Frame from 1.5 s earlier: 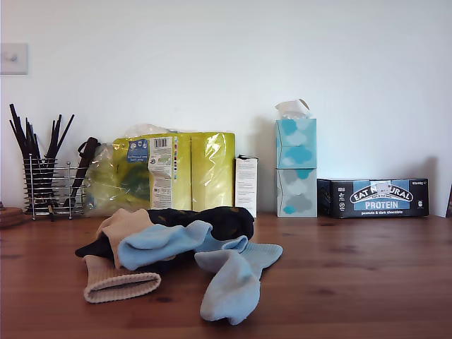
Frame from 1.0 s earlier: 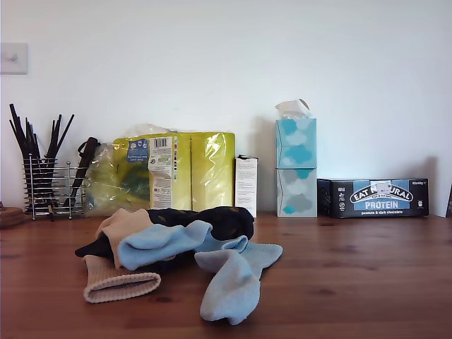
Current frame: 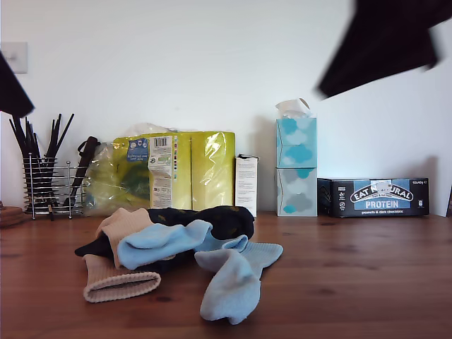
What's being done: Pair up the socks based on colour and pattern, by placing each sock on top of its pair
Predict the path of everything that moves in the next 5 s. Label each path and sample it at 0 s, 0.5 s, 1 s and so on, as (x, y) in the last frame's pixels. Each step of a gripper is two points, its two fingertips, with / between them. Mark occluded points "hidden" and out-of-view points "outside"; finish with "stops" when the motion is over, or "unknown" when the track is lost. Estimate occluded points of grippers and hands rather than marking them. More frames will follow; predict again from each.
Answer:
light blue sock: (237, 280) (237, 280) (237, 280) (237, 282) (250, 289) (308, 293) (333, 295) (338, 295) (342, 295) stops
left gripper: (29, 112)/(25, 113) (39, 111)/(35, 112) (49, 109)/(46, 111) (55, 109)/(52, 111) (55, 109)/(52, 111) (55, 109)/(52, 111) (68, 129)/(64, 131) (90, 162)/(85, 164) (111, 195)/(107, 197) (130, 244)/(126, 232) (153, 252)/(150, 242)
right gripper: (320, 92)/(324, 95) (290, 159)/(294, 160) (260, 225)/(264, 225) (245, 270)/(250, 268) (262, 280)/(266, 277) (307, 287)/(311, 284) outside outside outside outside outside

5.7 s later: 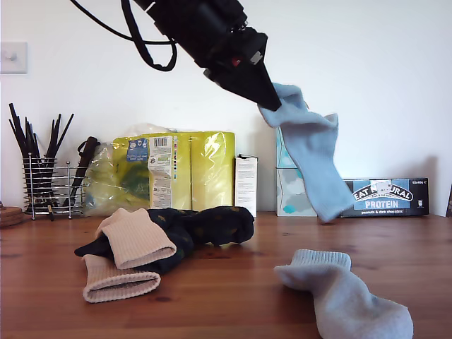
light blue sock: (311, 145) (312, 180) (314, 215) (328, 268) (339, 294) stops
beige sock: (134, 237) (134, 237) (134, 237) (134, 237) (134, 237) (134, 237) (134, 237) (134, 237) (137, 236) (141, 231) (167, 209)
beige sock: (121, 270) (121, 270) (121, 270) (121, 270) (121, 270) (121, 270) (121, 270) (121, 270) (122, 270) (126, 271) (133, 272)
navy patterned sock: (157, 235) (157, 235) (157, 235) (157, 235) (157, 235) (157, 235) (157, 235) (157, 235) (157, 235) (158, 235) (166, 232)
left gripper: (276, 107)/(273, 106) (278, 149)/(274, 147) (281, 192)/(276, 188) (311, 202)/(290, 201) (274, 172)/(259, 171) (194, 141)/(190, 140) (139, 148)/(135, 149) (142, 197)/(110, 208) (155, 229)/(113, 247) (159, 231)/(131, 246) (188, 197)/(179, 199)

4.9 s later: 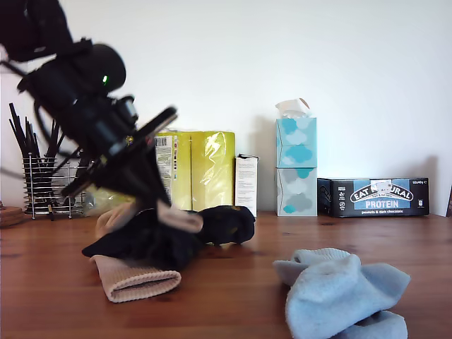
beige sock: (147, 215) (212, 194) (229, 212) (200, 218) (165, 205) (139, 200) (65, 226) (72, 237) (77, 242) (70, 242) (64, 243)
beige sock: (133, 271) (131, 275) (129, 275) (129, 275) (129, 275) (129, 275) (129, 275) (129, 276) (121, 276) (105, 275) (88, 274)
navy patterned sock: (194, 234) (197, 243) (207, 259) stops
navy patterned sock: (160, 234) (180, 227) (212, 246) stops
left gripper: (169, 206)/(161, 206) (232, 178)/(221, 181) (227, 197)/(215, 196) (181, 206)/(170, 204) (125, 194)/(119, 192) (122, 172)/(114, 172) (102, 168)/(89, 172) (149, 164)/(140, 166) (160, 181)/(155, 182) (129, 219)/(124, 219) (97, 256)/(93, 256)

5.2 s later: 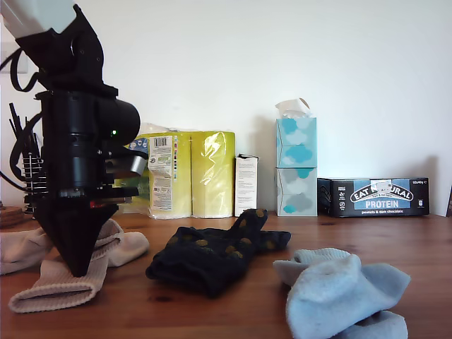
navy patterned sock: (210, 259) (210, 259) (210, 259) (210, 259) (209, 260) (209, 260) (232, 244) (239, 241) (222, 281) (216, 284) (216, 284)
navy patterned sock: (213, 248) (213, 248) (213, 248) (213, 248) (213, 248) (213, 249) (199, 255) (181, 263) stops
left gripper: (81, 275)/(77, 275) (148, 167)/(144, 168) (187, 205)/(159, 216) (199, 230)/(167, 243) (197, 250)/(162, 257) (193, 254)/(167, 258) (217, 226)/(202, 227) (230, 211)/(222, 211) (249, 210)/(218, 232) (162, 226)/(133, 231) (162, 237)/(128, 244)

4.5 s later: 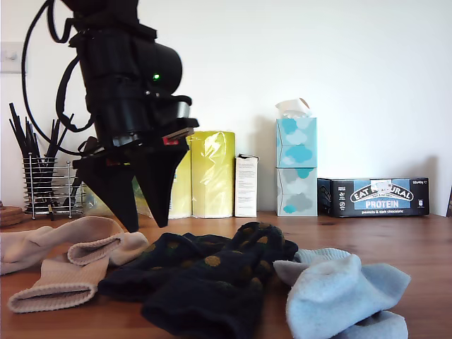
navy patterned sock: (216, 284) (216, 284) (216, 284) (213, 282) (199, 273) (194, 269) stops
navy patterned sock: (179, 263) (179, 263) (177, 263) (176, 251) (183, 195) (172, 162) (178, 145) (184, 157) (193, 157) (190, 182) (205, 212)
left gripper: (162, 226)/(133, 231) (162, 237)/(128, 244) (155, 252)/(130, 257) (148, 250)/(141, 250) (167, 164)/(161, 164) (164, 126)/(159, 126) (169, 106)/(164, 106) (177, 119)/(172, 119) (186, 124)/(181, 124) (187, 152)/(182, 152) (218, 184)/(212, 184)

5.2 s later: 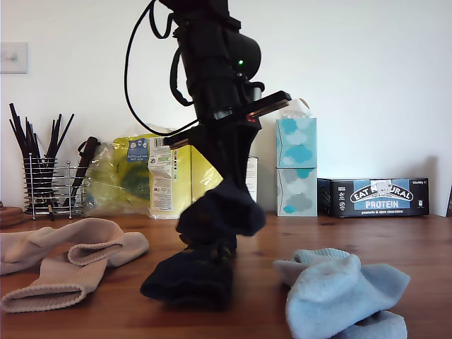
navy patterned sock: (193, 270) (193, 270) (193, 270) (193, 270) (193, 270) (193, 271) (193, 273) (211, 285) (220, 291) stops
navy patterned sock: (218, 218) (178, 213) (176, 245) (174, 253) (173, 256) (176, 262) (181, 268) (203, 285) (213, 293) stops
left gripper: (240, 190)/(234, 190) (194, 186)/(187, 186) (188, 203)/(177, 204) (170, 174)/(148, 178) (165, 187)/(149, 190) (183, 226)/(176, 227) (192, 267)/(185, 267) (212, 291)/(205, 291) (213, 246)/(206, 246) (179, 148)/(174, 148) (121, 135)/(117, 135)

